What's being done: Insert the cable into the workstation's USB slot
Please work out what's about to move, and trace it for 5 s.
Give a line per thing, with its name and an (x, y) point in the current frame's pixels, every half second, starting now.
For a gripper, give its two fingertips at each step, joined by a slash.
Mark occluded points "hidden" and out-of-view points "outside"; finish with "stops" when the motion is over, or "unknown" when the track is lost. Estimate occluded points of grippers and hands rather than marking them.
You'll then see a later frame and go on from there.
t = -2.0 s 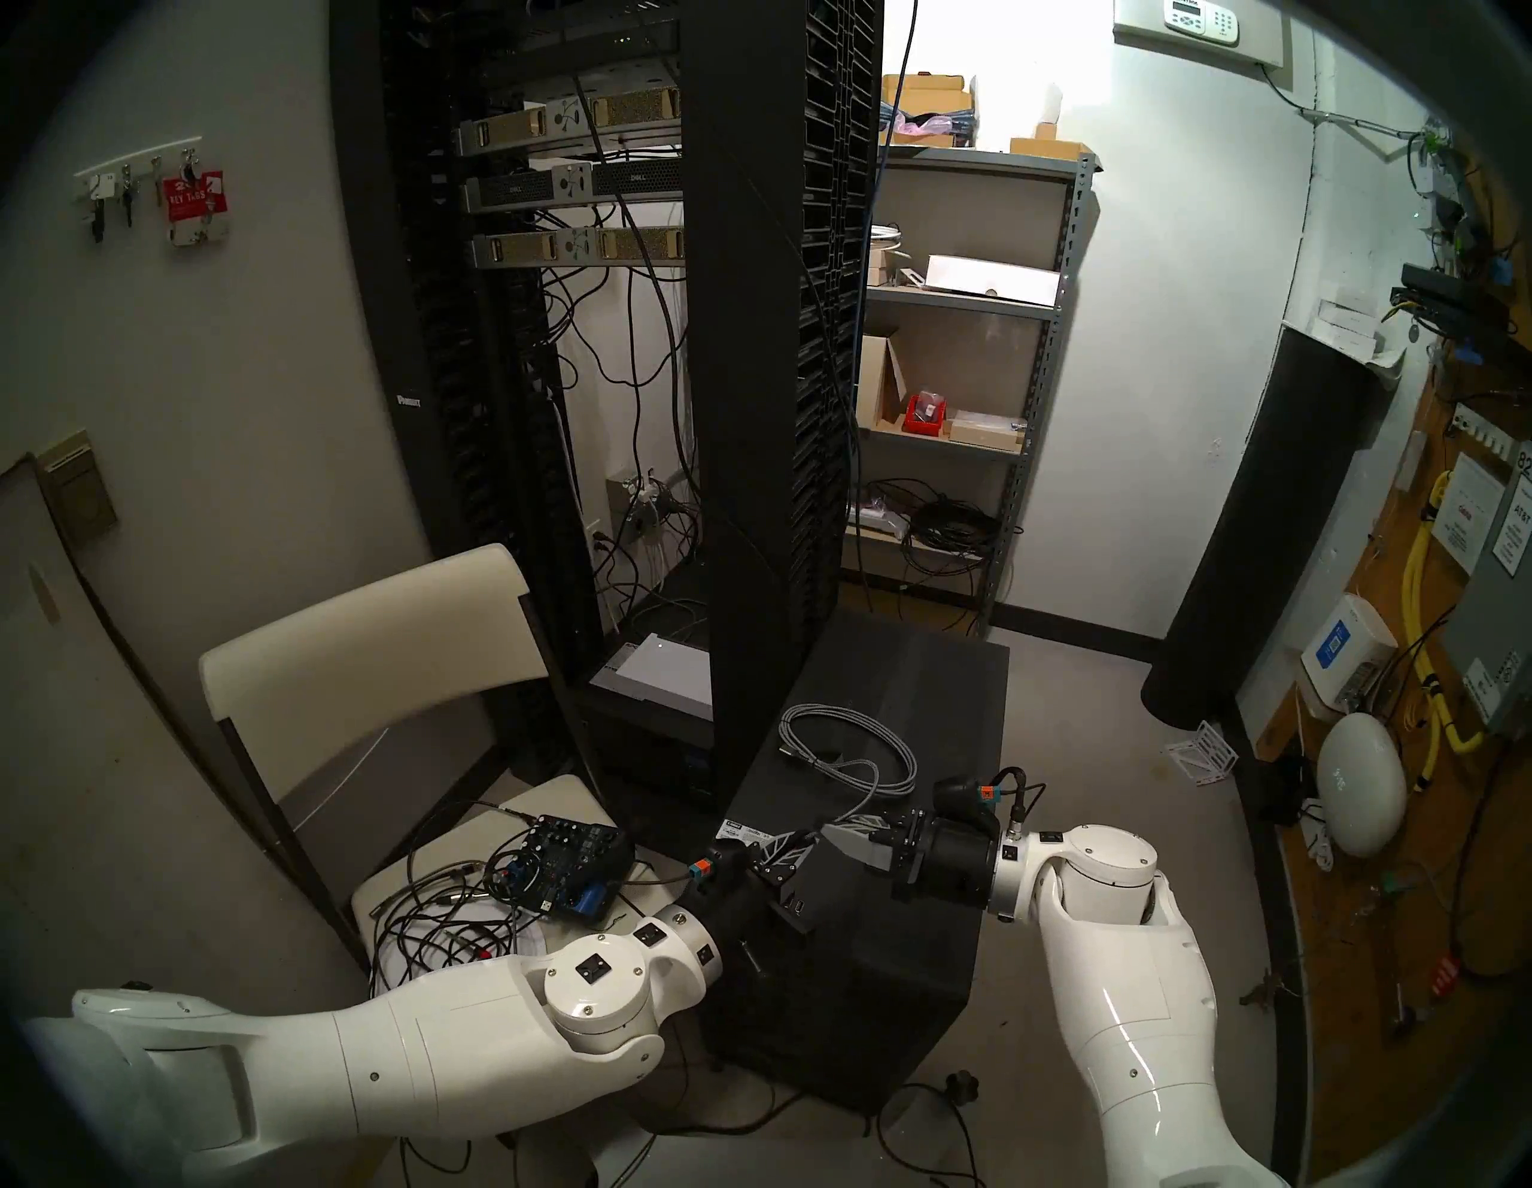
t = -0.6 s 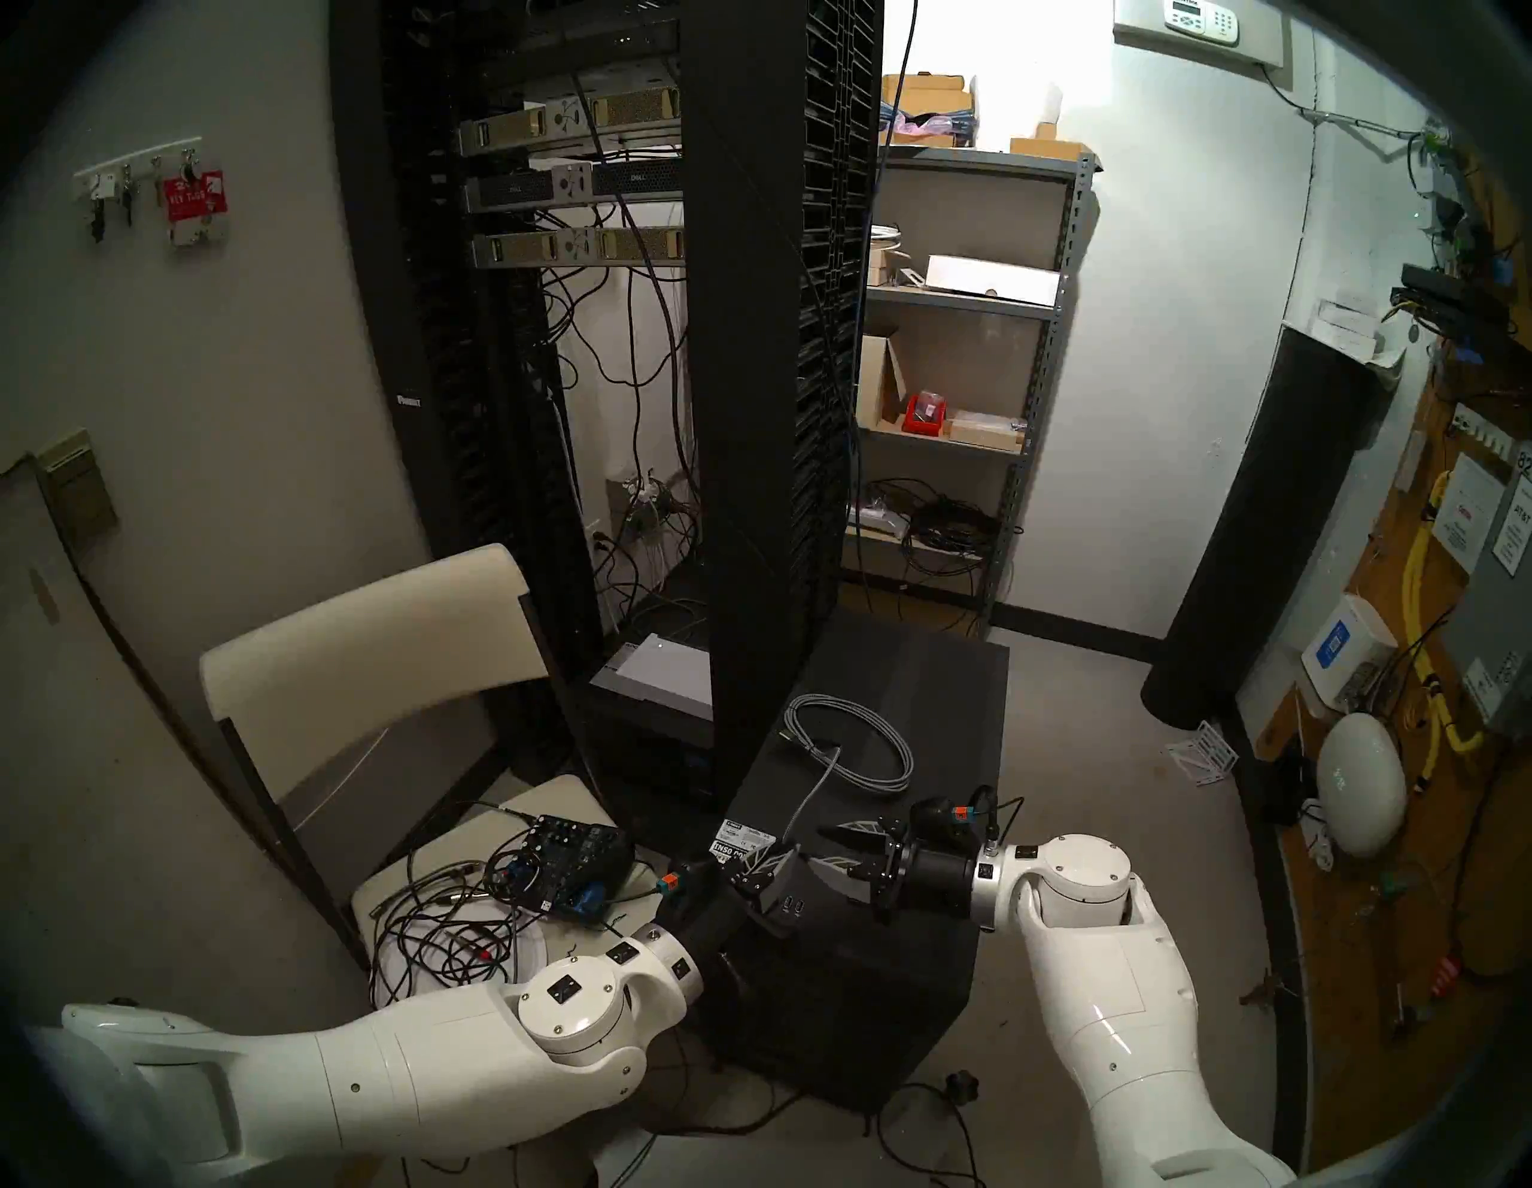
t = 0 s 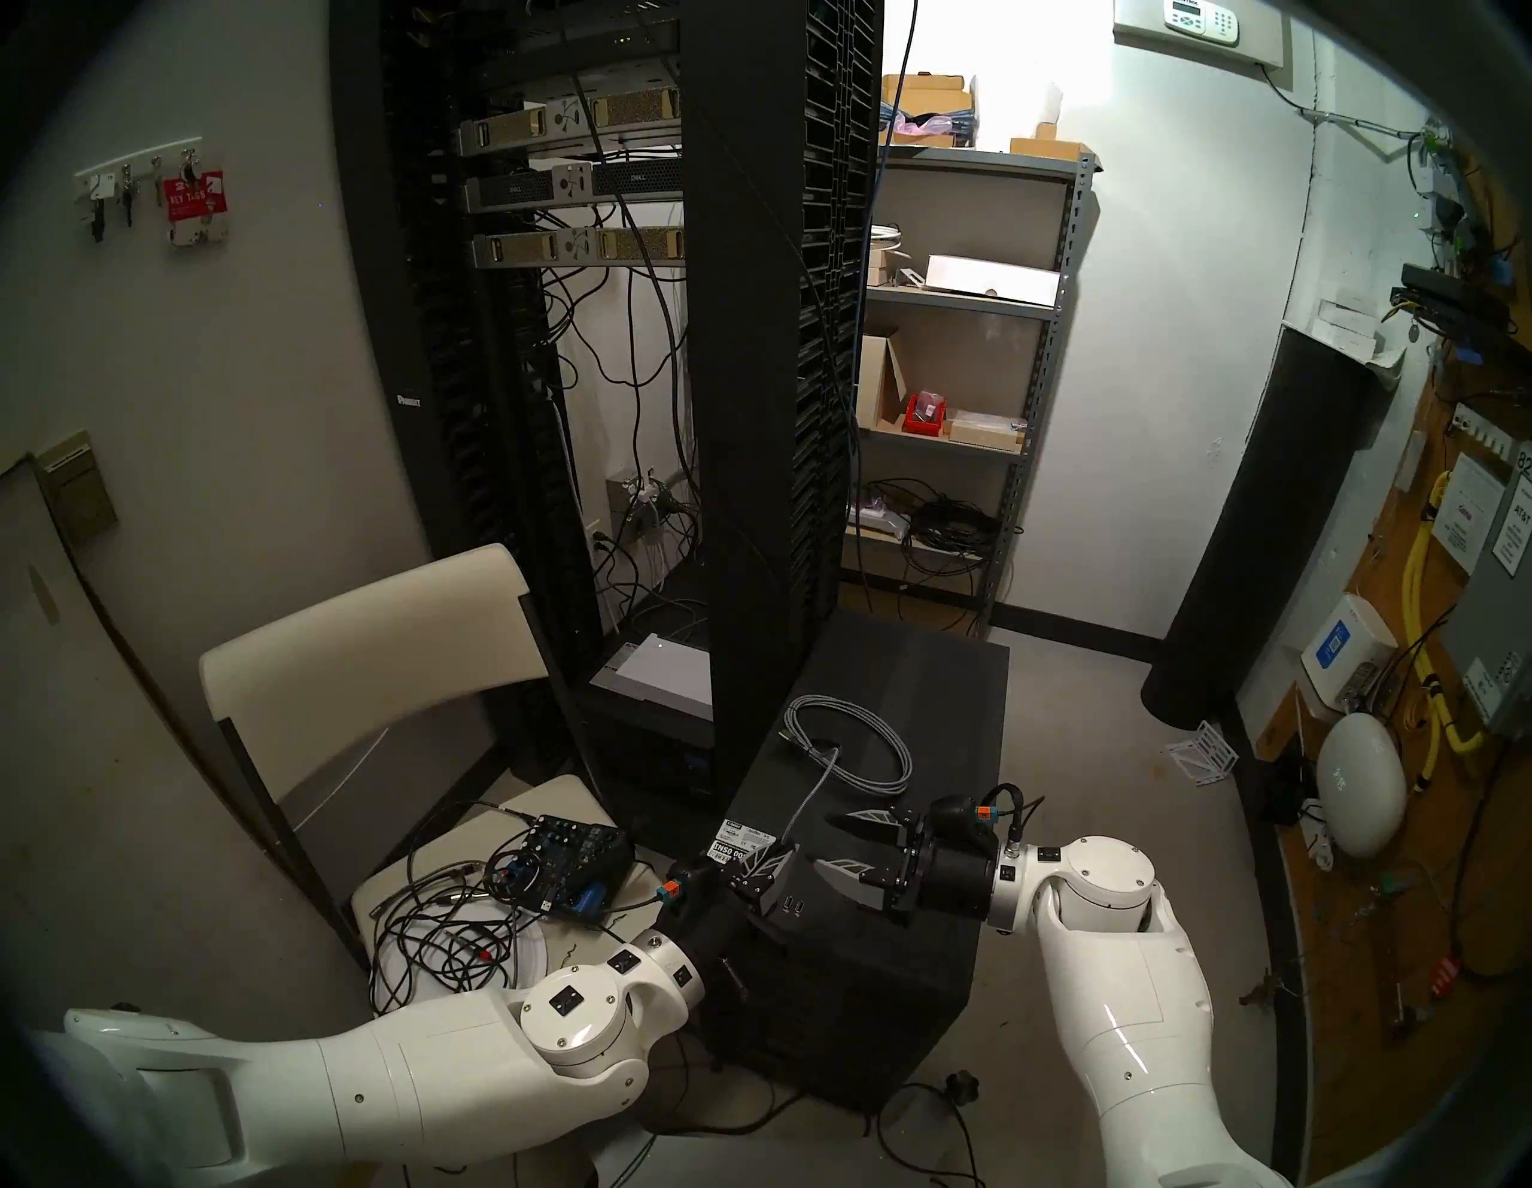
robot's left gripper: (788, 840)/(791, 842) (795, 842)/(799, 844) (796, 842)/(800, 844) (800, 847)/(804, 849) (798, 846)/(802, 848) (788, 840)/(800, 846) (773, 835)/(804, 851) (763, 848)/(787, 862) (759, 860)/(788, 875) (765, 847)/(797, 863) (780, 860)/(788, 864)
robot's right gripper: (829, 820)/(809, 854) (813, 813)/(795, 849) (801, 824)/(792, 842) (800, 826)/(793, 840) (791, 825)/(784, 841) (788, 828)/(787, 830) (793, 836)/(792, 838) (788, 828)/(787, 830) (783, 828)/(782, 830) stops

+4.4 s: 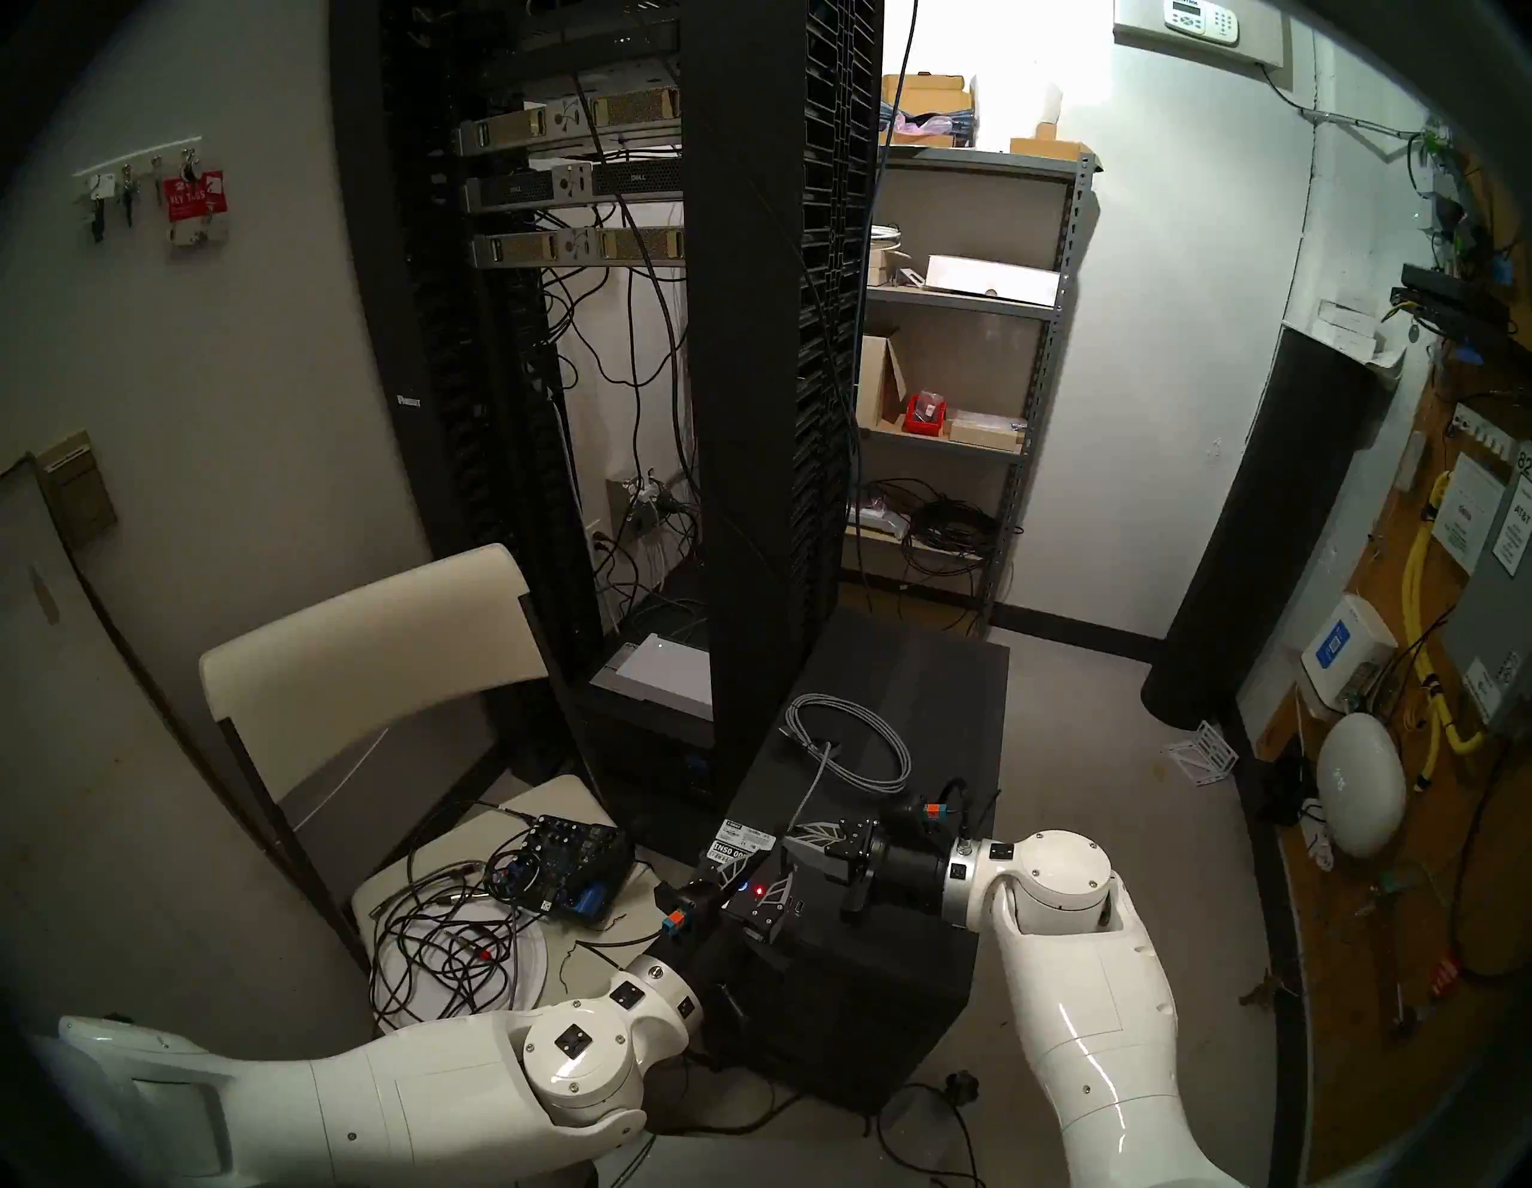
robot's left gripper: (763, 848)/(794, 864) (778, 857)/(790, 863) (772, 859)/(788, 867) (763, 860)/(783, 870) (761, 855)/(793, 871) (766, 855)/(790, 867) (765, 851)/(789, 863) (781, 863)/(787, 866) (784, 876)/(790, 880) stops
robot's right gripper: (780, 831)/(779, 833) (781, 837)/(780, 839) (779, 841)/(778, 843) (778, 836)/(777, 838) (774, 836)/(773, 838) (771, 839)/(770, 841) (769, 843)/(768, 845) (771, 849)/(770, 851) (774, 863)/(773, 865) (781, 874)/(780, 876) (784, 876)/(783, 877)

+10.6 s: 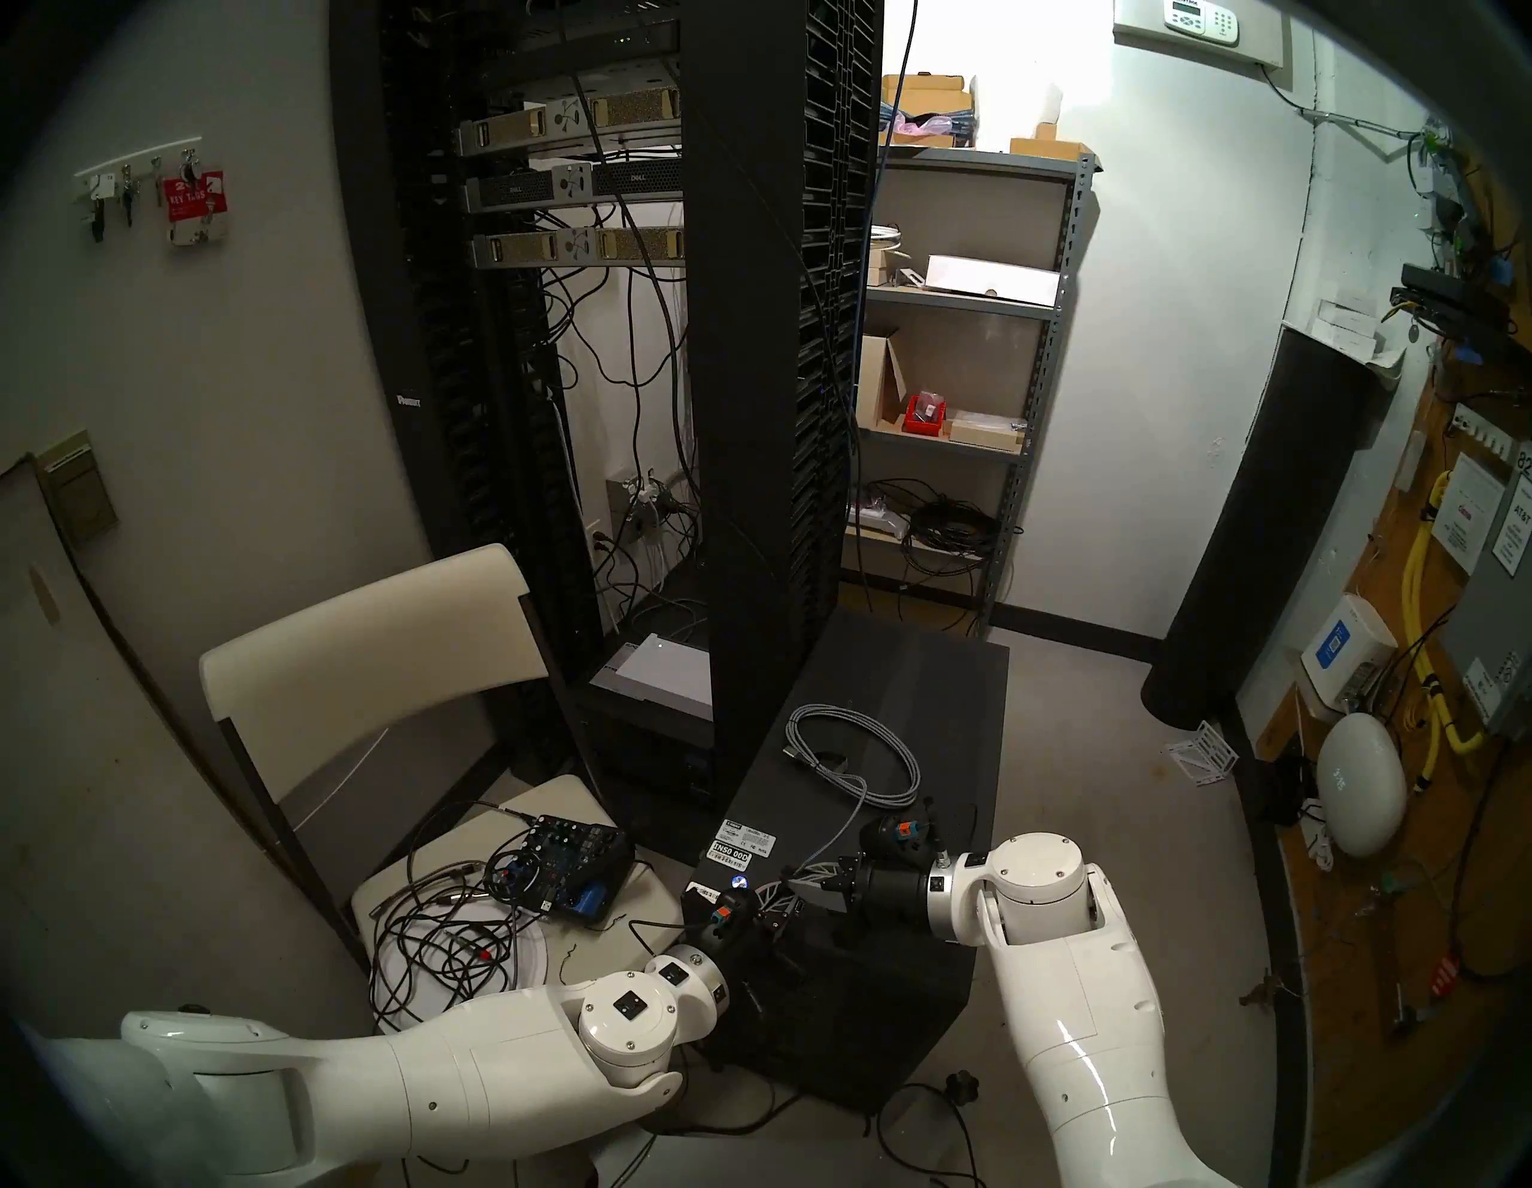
robot's right gripper: (788, 877)/(786, 879) (792, 884)/(791, 885) (785, 881)/(783, 883) (778, 893)/(777, 895) (777, 903)/(775, 905) (778, 890)/(777, 892) (791, 871)/(790, 872) (792, 865)/(791, 866) (793, 860)/(786, 868) (798, 855)/(780, 876) (804, 838)/(778, 865)

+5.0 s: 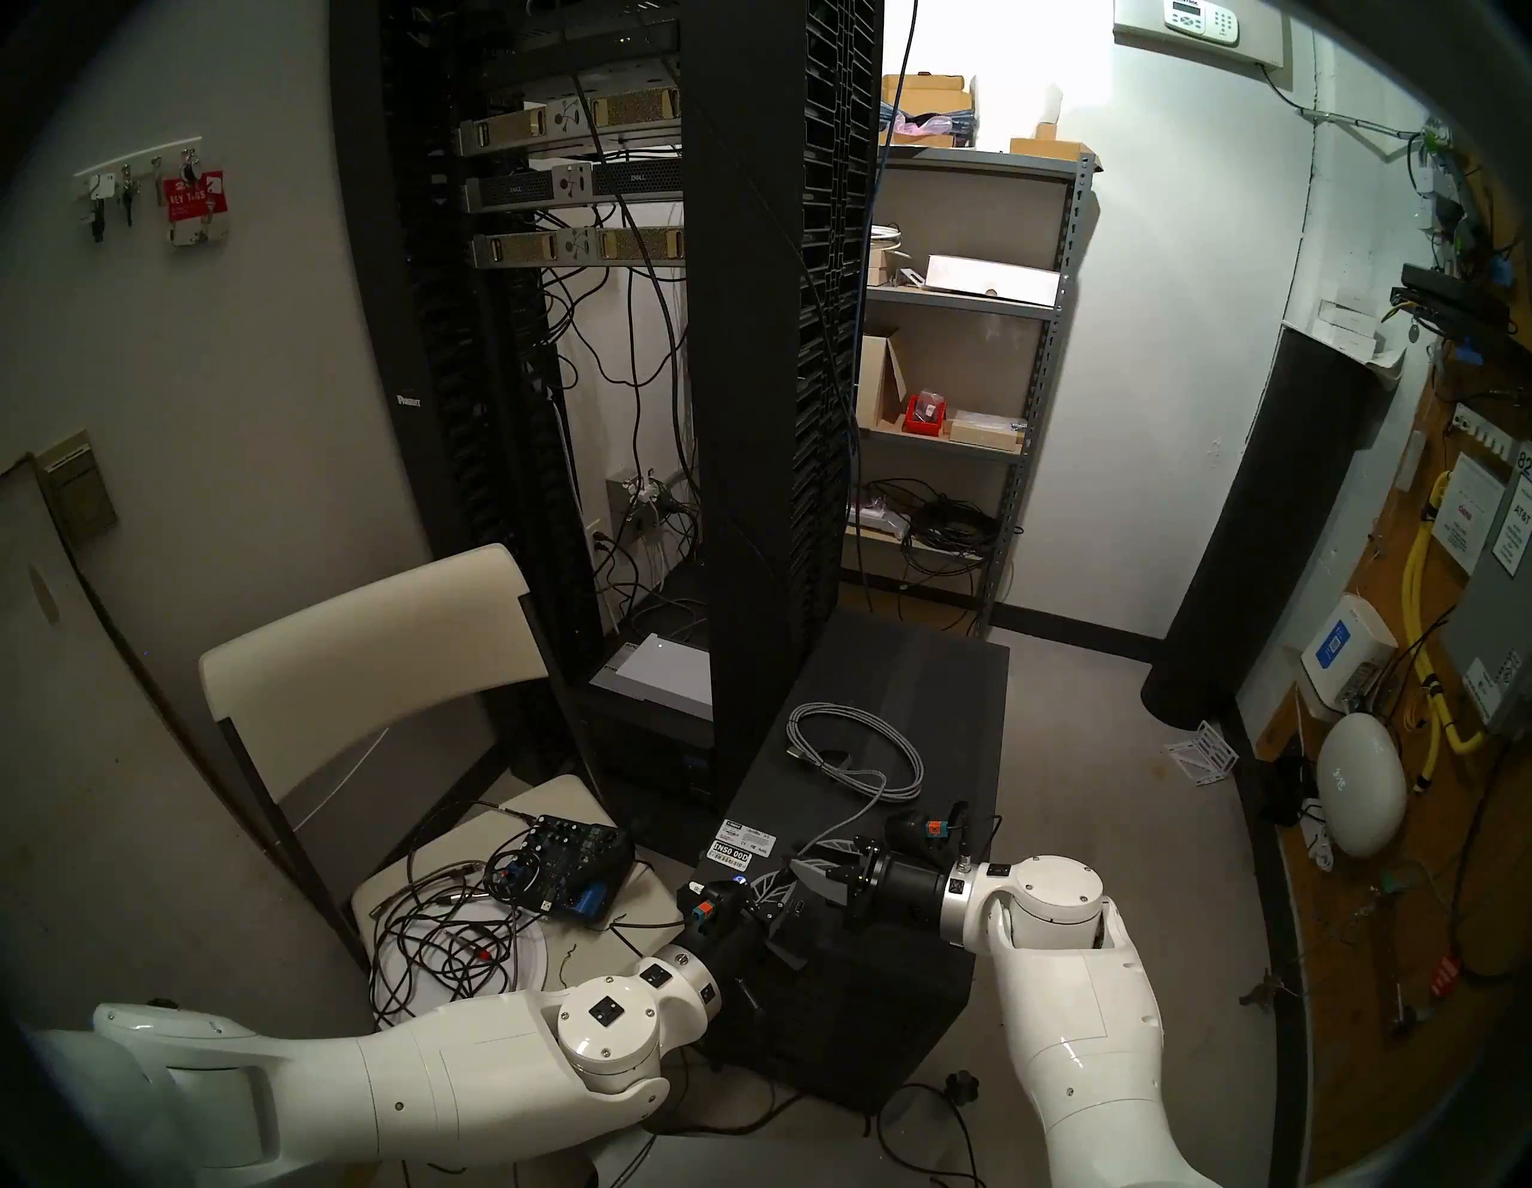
robot's left gripper: (791, 870)/(794, 871) (790, 868)/(792, 869) (793, 868)/(796, 869) (791, 868)/(793, 870) (784, 862)/(799, 870) (754, 855)/(808, 889) (727, 850)/(780, 891) (714, 846)/(766, 887) (718, 841)/(771, 881) (703, 829)/(756, 868) (702, 817)/(755, 855)
robot's right gripper: (804, 838)/(778, 865) (789, 855)/(776, 870) (788, 849)/(775, 863) (782, 850)/(776, 856) (786, 861)/(785, 863) (785, 868)/(784, 870) (783, 873)/(782, 874) stops

